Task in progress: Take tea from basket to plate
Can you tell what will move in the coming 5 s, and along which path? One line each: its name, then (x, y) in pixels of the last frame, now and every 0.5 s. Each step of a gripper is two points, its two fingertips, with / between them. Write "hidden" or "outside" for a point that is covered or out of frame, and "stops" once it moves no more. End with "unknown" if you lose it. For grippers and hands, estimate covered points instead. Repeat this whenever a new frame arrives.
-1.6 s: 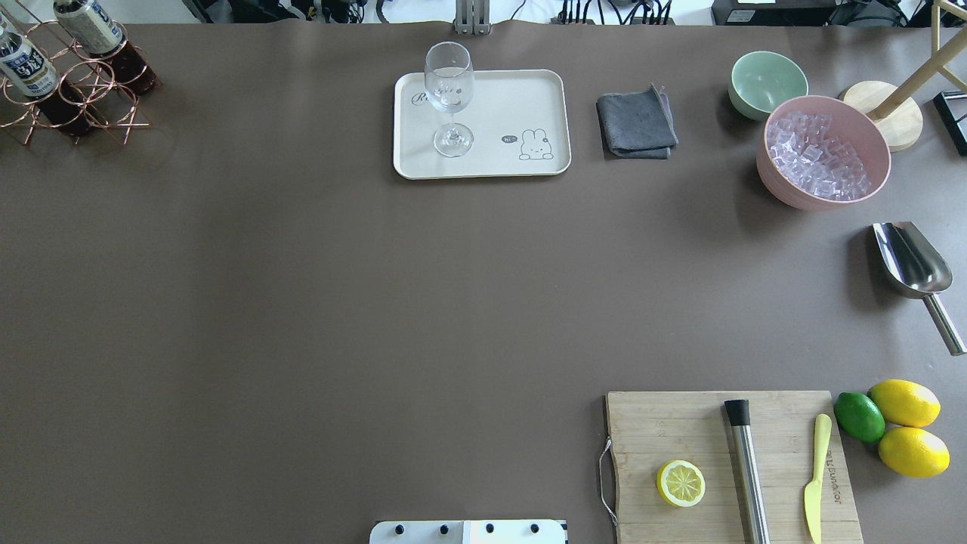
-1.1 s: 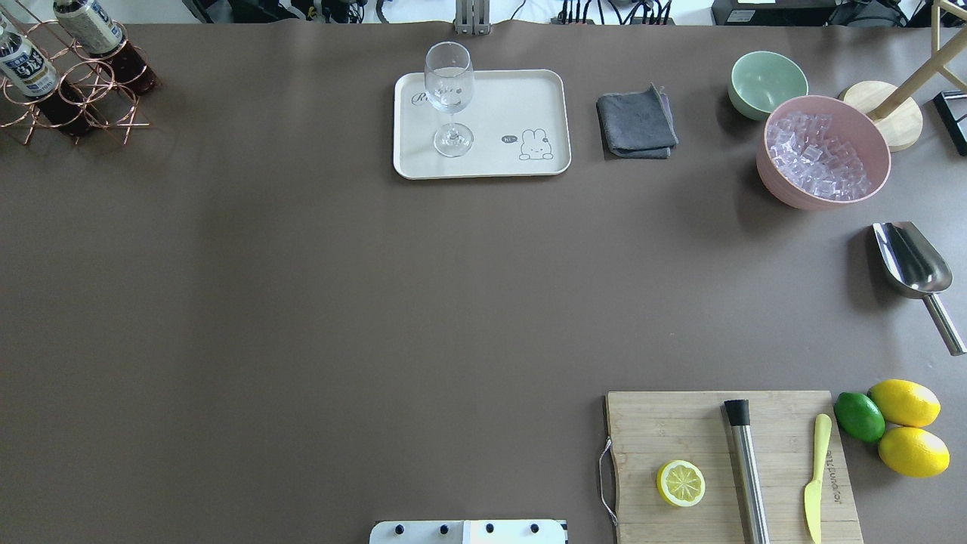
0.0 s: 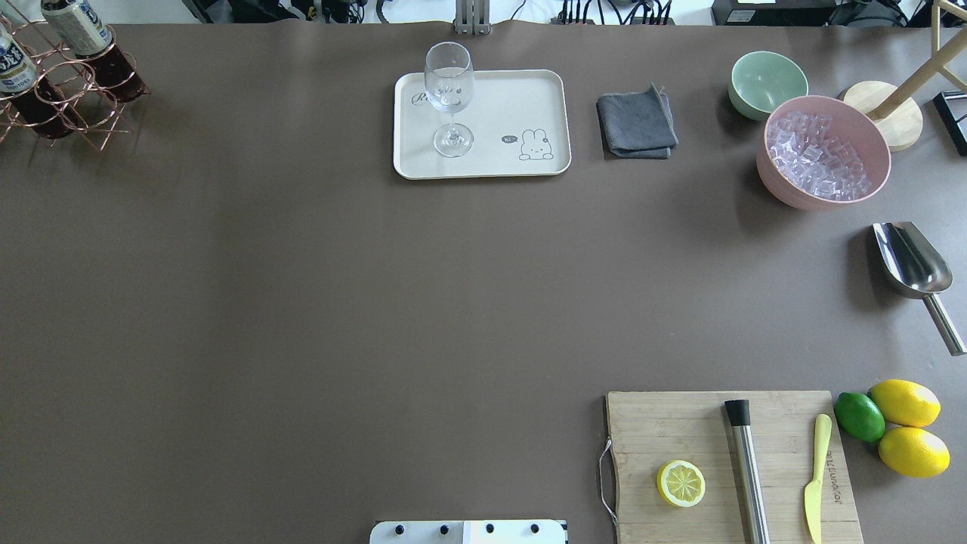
copper wire basket: (54, 83) (47, 76) (109, 130) (218, 178) (351, 221) (379, 261) (399, 290) (436, 285) (448, 267) (436, 272) (442, 277)
tea bottle with white cap: (92, 44) (78, 32) (160, 86) (276, 133) (409, 173) (441, 216) (465, 248) (498, 242) (507, 222) (491, 235) (497, 243)
tea bottle with white cap: (21, 83) (15, 92) (85, 141) (201, 190) (342, 236) (374, 275) (399, 305) (436, 304) (449, 284) (437, 293) (441, 297)
tea bottle with white cap: hidden hidden (67, 92) (151, 124) (283, 173) (312, 213) (333, 244) (367, 244) (379, 227) (364, 235) (369, 252)
robot's left gripper: outside outside outside (173, 118)/(177, 100) (293, 160)/(296, 142) (372, 201)/(373, 183) (415, 234)/(416, 215) (435, 228)/(435, 210) stops
robot's right gripper: outside outside outside outside outside outside outside outside outside (965, 190)/outside (871, 157)/(921, 146)

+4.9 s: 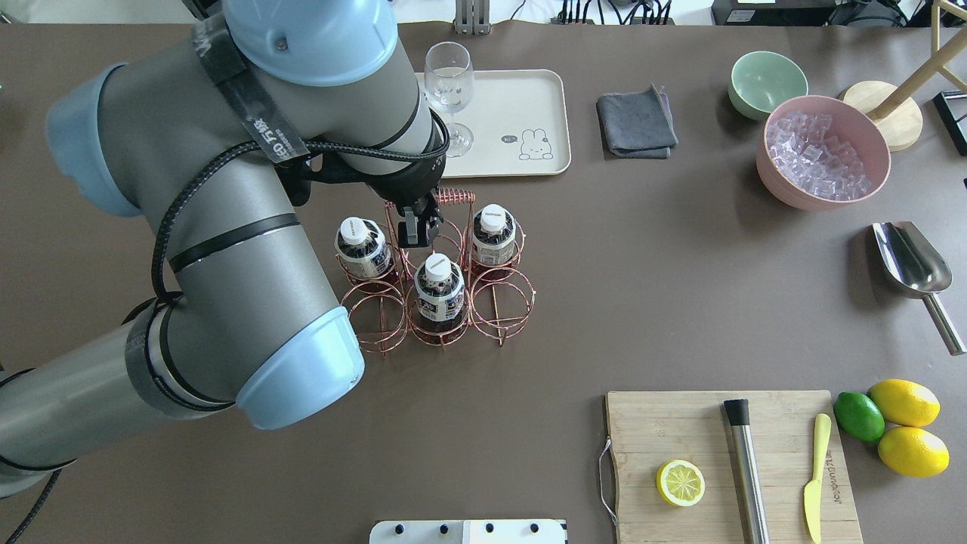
tea bottle with white cap: (494, 243) (506, 242) (506, 243) (506, 243) (506, 243) (506, 243) (506, 243) (506, 243) (504, 249) (507, 245) (511, 232)
robot's right gripper: (898, 164)/(951, 155) (815, 156)/(854, 135) (742, 150)/(766, 116) (641, 138)/(657, 90) (576, 164)/(586, 107) (534, 206)/(545, 147) (511, 227)/(524, 170) (488, 242)/(503, 187) (477, 243)/(490, 199) (478, 228)/(485, 207) (492, 198)/(498, 176)

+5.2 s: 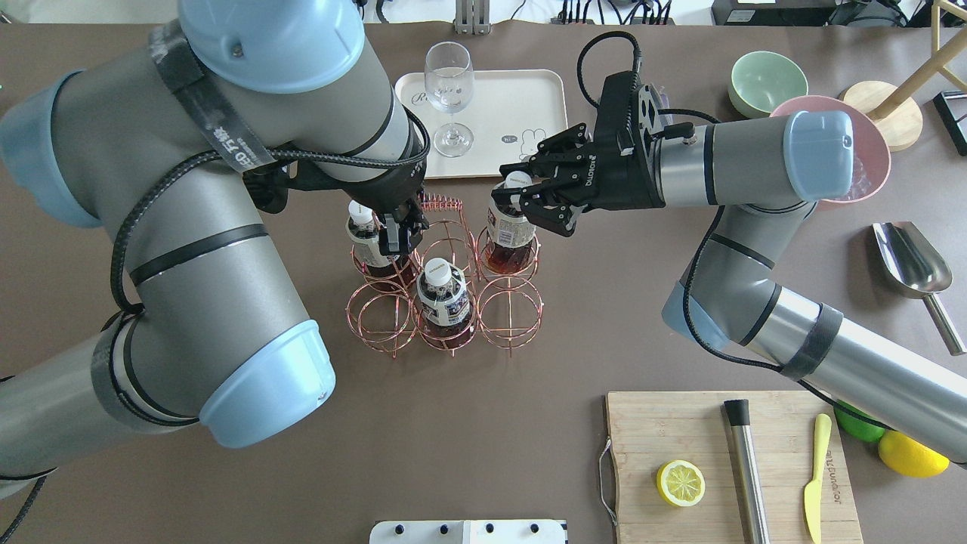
copper wire basket: (446, 281) (447, 280) (447, 280) (447, 279) (448, 277) (448, 276) (449, 275) (443, 264) (426, 241) (335, 167) (207, 140)
tea bottle with white cap: (512, 224) (512, 214) (558, 83) (577, 46) (568, 53) (551, 79) (535, 104) stops
tea bottle with white cap: (444, 301) (446, 299) (446, 299) (447, 298) (448, 297) (448, 296) (449, 295) (443, 283) (424, 259) (331, 184) (191, 144)
tea bottle with white cap: (376, 246) (375, 246) (375, 245) (376, 243) (376, 241) (376, 240) (376, 239) (372, 229) (356, 208) (262, 132) (131, 80)
robot's left gripper: (422, 233)/(422, 216) (423, 232)/(423, 215) (425, 231)/(425, 213) (428, 225)/(428, 208) (427, 217)/(427, 200) (426, 215)/(426, 198) (428, 215)/(428, 198) (423, 208)/(423, 191) (345, 137)/(345, 119) (160, 43)/(162, 24) (6, 2)/outside
robot's right gripper: (492, 176)/(499, 154) (502, 98)/(512, 76) outside outside (534, 22)/(549, 8) (512, 67)/(526, 54) (512, 75)/(526, 61) (506, 78)/(536, 50) (523, 76)/(560, 38) (591, 91)/(625, 57) (689, 89)/(724, 67)

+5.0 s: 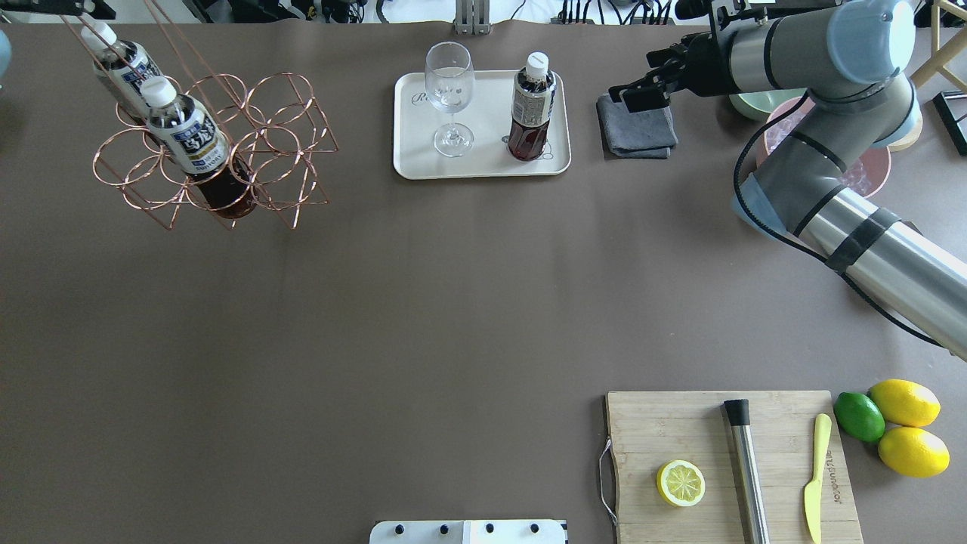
copper wire basket: (213, 142) (101, 95) (71, 83) (59, 83) (62, 92) (66, 84) stops
tea bottle with white cap: (198, 147) (68, 94) (35, 83) (26, 87) (29, 93) (35, 82) stops
tea bottle with white cap: (138, 83) (27, 35) hidden hidden (3, 48) (4, 37) stops
robot's left gripper: (9, 3)/outside outside outside outside outside outside outside outside outside outside outside/(23, 157)
robot's right gripper: (686, 89)/(721, 66) (787, 118)/(823, 111) (859, 153)/(904, 161) (941, 225)/outside outside outside outside stops

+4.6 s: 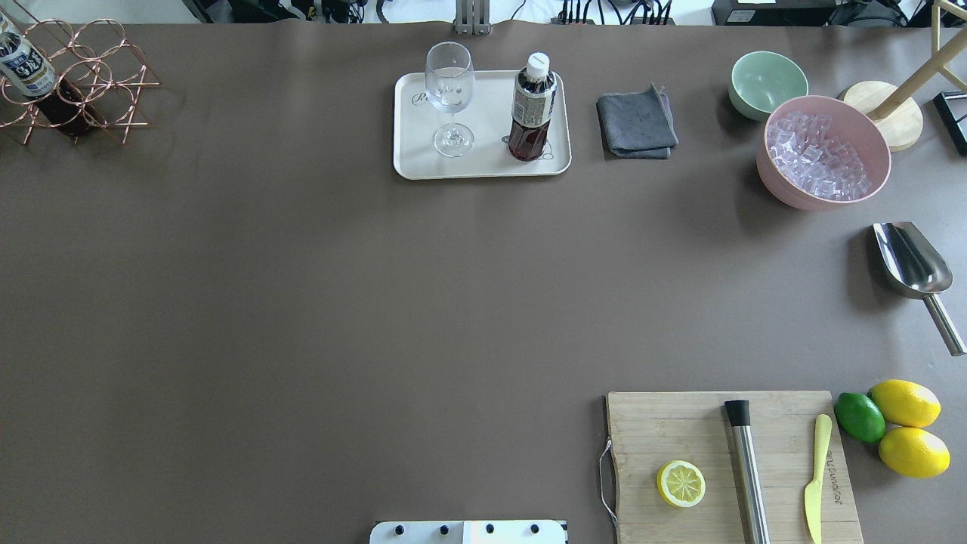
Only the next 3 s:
robot's left gripper: outside/(1, 116) outside/(19, 165) outside outside outside outside outside

